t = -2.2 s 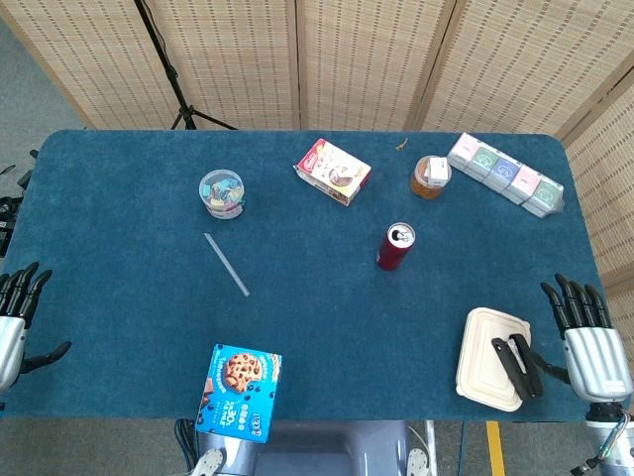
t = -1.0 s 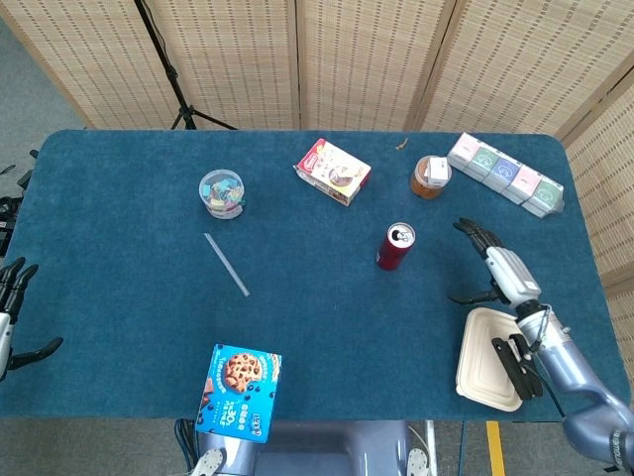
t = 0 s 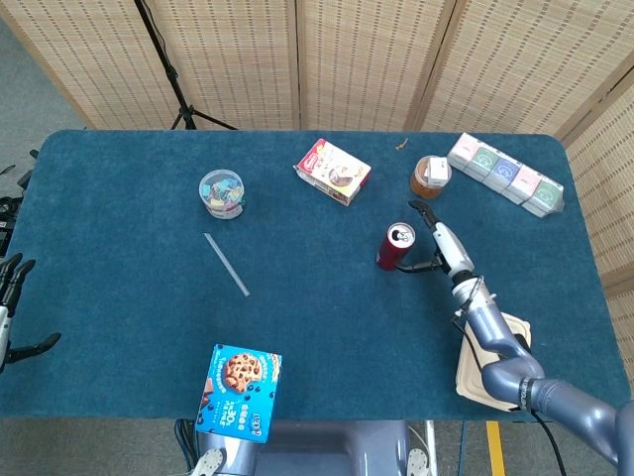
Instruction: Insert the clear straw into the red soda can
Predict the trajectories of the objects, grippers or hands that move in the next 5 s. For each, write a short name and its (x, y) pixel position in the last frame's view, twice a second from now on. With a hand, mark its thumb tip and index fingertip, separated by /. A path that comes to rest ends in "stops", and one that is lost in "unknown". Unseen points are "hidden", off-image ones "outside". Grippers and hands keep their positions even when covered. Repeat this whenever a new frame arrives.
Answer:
red soda can: (395, 247) (395, 247) (393, 248) (380, 253) (335, 271) (282, 292) (283, 292) (285, 290) (282, 293) (274, 298) (270, 301)
left robot hand: (60, 334)/(35, 260) (59, 333)/(34, 259) (59, 333)/(31, 259) (57, 333)/(29, 259) (55, 333)/(27, 259) (54, 333)/(25, 259) (52, 332)/(21, 258) stops
right robot hand: (395, 265)/(409, 203) (387, 258)/(393, 216) (385, 256)/(392, 224) (373, 262)/(379, 231) (330, 283)/(330, 250) (278, 306)/(272, 272) (279, 304)/(273, 272) (281, 303)/(276, 270) (277, 306)/(273, 273) (270, 314)/(265, 279) (267, 318)/(259, 281)

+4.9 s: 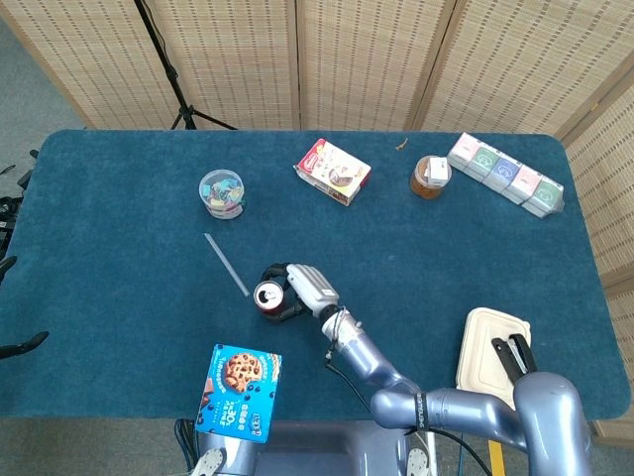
left robot hand: (48, 332)/(16, 257) (48, 332)/(16, 257) (52, 330)/(21, 255) (78, 321)/(58, 248) (133, 311)/(142, 247) (192, 302)/(216, 260) (222, 296)/(242, 270) (235, 296)/(247, 279) (240, 295)/(248, 283) (243, 293)/(247, 286) (238, 290)/(241, 285)
right robot hand: (267, 316)/(262, 281) (267, 324)/(253, 281) (293, 327)/(274, 268) (390, 321)/(371, 252) (486, 321)/(479, 254) (517, 331)/(524, 264) (524, 332)/(536, 265) stops

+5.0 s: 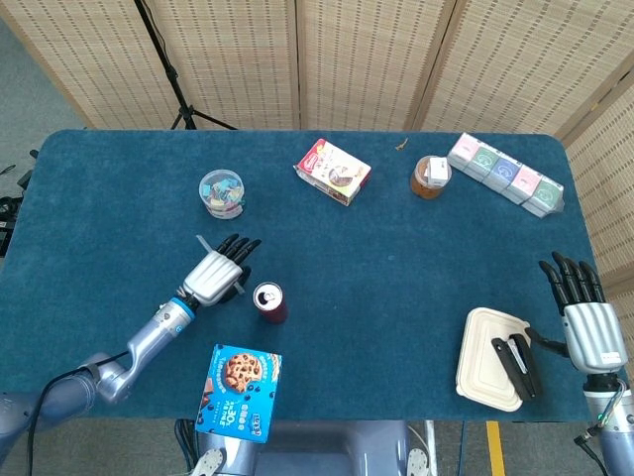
clear straw: (221, 264) (215, 259) (205, 269) (213, 300) (227, 310) (237, 301) (242, 300) (241, 300) (245, 301) stops
left robot hand: (238, 290)/(241, 285) (224, 282)/(227, 277) (203, 291)/(206, 283) (197, 321)/(199, 311) (209, 324)/(211, 316) (222, 311)/(223, 302) (227, 308)/(227, 299) (227, 307)/(227, 298) (231, 308)/(232, 299) (234, 307)/(235, 298) (237, 307)/(239, 298)
right robot hand: (525, 329)/(540, 262) (523, 331)/(536, 264) (519, 333)/(530, 266) (515, 334)/(526, 267) (516, 334)/(526, 267) stops

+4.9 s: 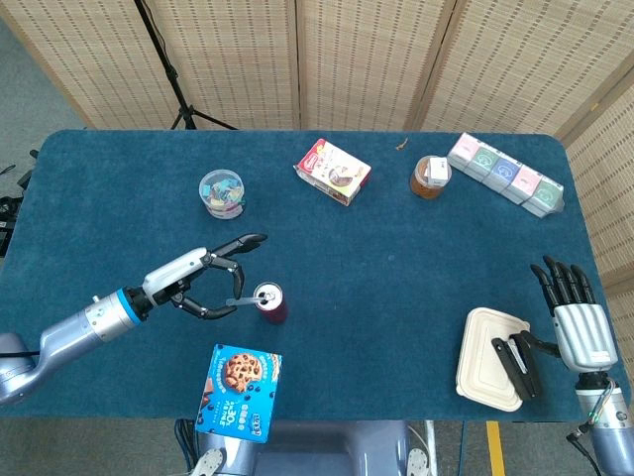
clear straw: (249, 300) (255, 301) (259, 301) (265, 301) stops
left robot hand: (236, 307)/(238, 298) (244, 304)/(245, 296) (249, 303)/(250, 295) (258, 302)/(260, 295) (260, 301)/(278, 274) (239, 297)/(261, 221) (234, 299)/(254, 222) (264, 305)/(292, 232) (274, 301)/(302, 231) (275, 297)/(302, 229) (274, 296)/(299, 229)

